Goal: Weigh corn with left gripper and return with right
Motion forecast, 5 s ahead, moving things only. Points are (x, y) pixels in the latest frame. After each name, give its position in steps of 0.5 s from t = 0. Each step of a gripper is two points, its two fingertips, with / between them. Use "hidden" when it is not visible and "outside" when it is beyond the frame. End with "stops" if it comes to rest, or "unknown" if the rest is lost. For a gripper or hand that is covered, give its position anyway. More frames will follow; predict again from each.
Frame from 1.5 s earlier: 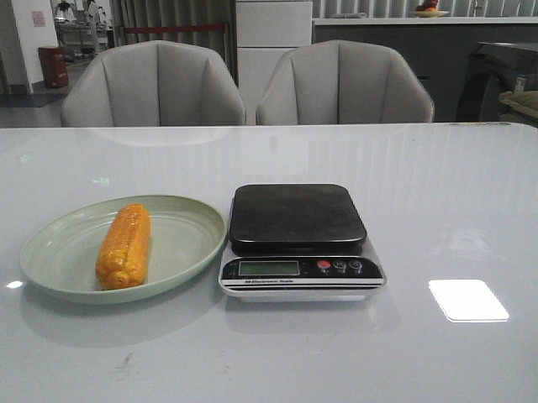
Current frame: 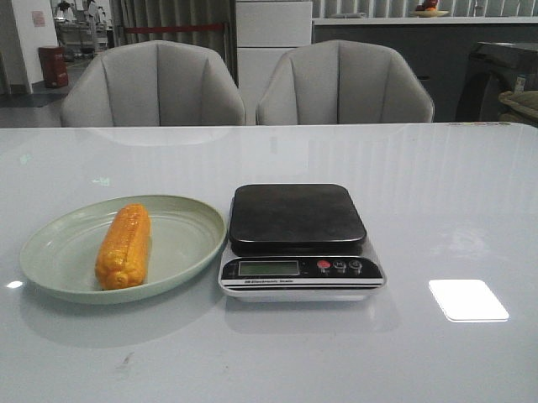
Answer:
orange corn cob: (124, 247) (124, 247) (124, 247) (124, 247) (131, 238) (161, 201) (250, 178) (285, 200) (288, 205) stops
robot's left gripper: outside outside outside (9, 165)/(73, 163) (104, 244)/(159, 247) (146, 250)/(174, 251) (257, 190)/(285, 187) (282, 211)/(331, 202) (268, 147)/(327, 135) (76, 9)/outside outside

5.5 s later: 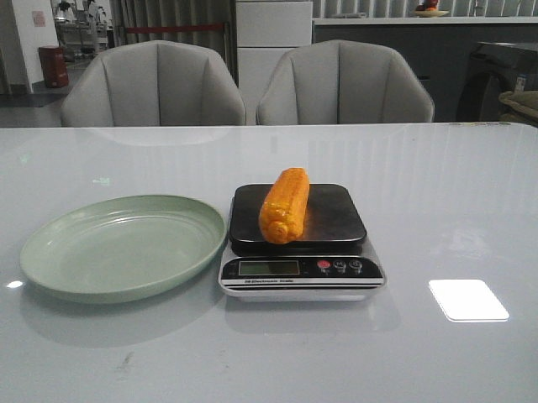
orange corn cob: (285, 206) (285, 206) (285, 206) (285, 206) (285, 206) (285, 206) (285, 206) (268, 189) (160, 208) (115, 239) (113, 249)
robot's right gripper: outside outside outside outside (411, 127)/(493, 139) (251, 124)/(323, 140) (252, 194)/(317, 203) (257, 226)/(303, 231) (106, 204)/(158, 214) (77, 263)/(140, 274) (134, 192)/(201, 207)

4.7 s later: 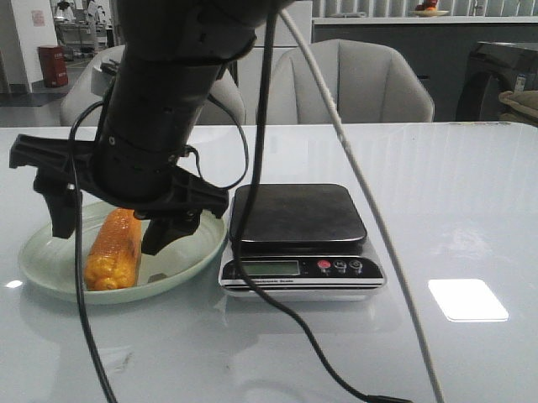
robot's right gripper: (70, 241)/(139, 256) (180, 159)/(247, 168) (342, 66)/(401, 61) (460, 24)/(531, 22) outside outside outside outside stops

